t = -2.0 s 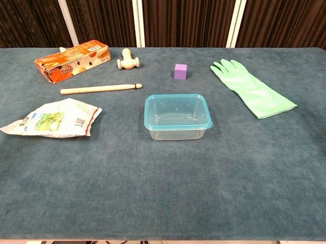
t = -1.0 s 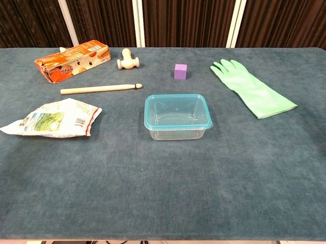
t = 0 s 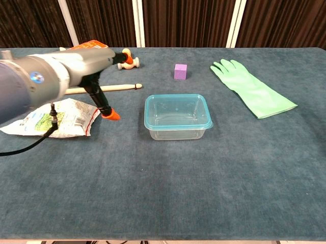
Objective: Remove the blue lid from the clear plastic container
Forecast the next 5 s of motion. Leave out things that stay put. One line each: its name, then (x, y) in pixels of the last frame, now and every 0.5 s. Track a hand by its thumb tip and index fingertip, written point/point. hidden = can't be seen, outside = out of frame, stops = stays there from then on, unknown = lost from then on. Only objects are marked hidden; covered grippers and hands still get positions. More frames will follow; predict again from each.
blue plastic lid: (177, 112) (177, 112) (177, 112) (177, 112) (182, 111) (182, 109) (182, 105) (189, 105) (195, 109) (199, 117) (202, 121)
clear plastic container: (177, 119) (177, 119) (177, 119) (177, 119) (182, 118) (182, 116) (182, 112) (189, 112) (195, 117) (199, 125) (201, 128)
left robot hand: (119, 118)/(132, 63) (143, 127)/(153, 75) (160, 133)/(166, 83) (172, 137)/(175, 90) (182, 135)/(180, 89) (179, 133)/(187, 85) (175, 128)/(194, 81) (182, 128)/(201, 81) (188, 132)/(207, 86) (192, 141)/(211, 94) (195, 144)/(212, 97)
right robot hand: outside outside outside outside outside outside outside outside (276, 133)/(270, 68) (254, 141)/(249, 77) (238, 147)/(235, 84)

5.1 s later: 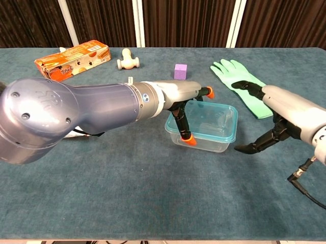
right robot hand: (235, 148)/(232, 85) (227, 147)/(225, 86) (224, 144)/(224, 83) (224, 144)/(224, 83) (225, 141)/(228, 80) (228, 141)/(230, 80) (229, 140)/(231, 80) (228, 138)/(230, 77) (226, 138)/(230, 77) (223, 135)/(229, 74) (221, 132)/(228, 72)

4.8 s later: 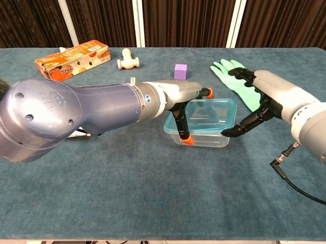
blue plastic lid: (201, 116) (201, 114) (204, 113) (206, 111) (204, 109) (201, 105) (200, 101) (201, 96) (204, 93) (210, 92) (213, 89)
clear plastic container: (201, 125) (200, 123) (203, 124) (204, 122) (206, 121) (210, 123) (212, 125) stops
left robot hand: (193, 144)/(211, 98) (193, 142)/(211, 96) (196, 141)/(215, 96) (197, 138)/(217, 91) (199, 141)/(217, 93) (201, 135)/(218, 86) (203, 129)/(217, 88) (200, 125)/(215, 80) (198, 122)/(213, 72) (198, 114)/(214, 64) (195, 102)/(211, 51)
right robot hand: (222, 133)/(229, 73) (218, 130)/(227, 71) (215, 129)/(224, 71) (214, 126)/(223, 69) (207, 116)/(216, 57) (209, 115)/(216, 63) (212, 111)/(215, 76) (219, 104)/(219, 89) (224, 100)/(223, 90) (226, 96)/(228, 89) (231, 91)/(234, 86)

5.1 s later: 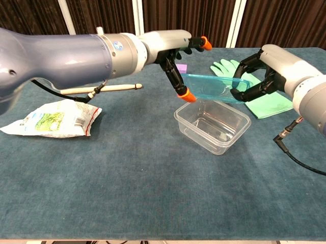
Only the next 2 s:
blue plastic lid: (213, 88) (239, 69) (289, 70) (310, 99) (316, 131)
left robot hand: (195, 101)/(210, 49) (166, 74)/(182, 18) (110, 66)/(127, 6) (70, 74)/(88, 12) (25, 89)/(46, 19)
right robot hand: (231, 90)/(234, 85) (254, 68)/(258, 55) (304, 68)/(308, 57) outside outside

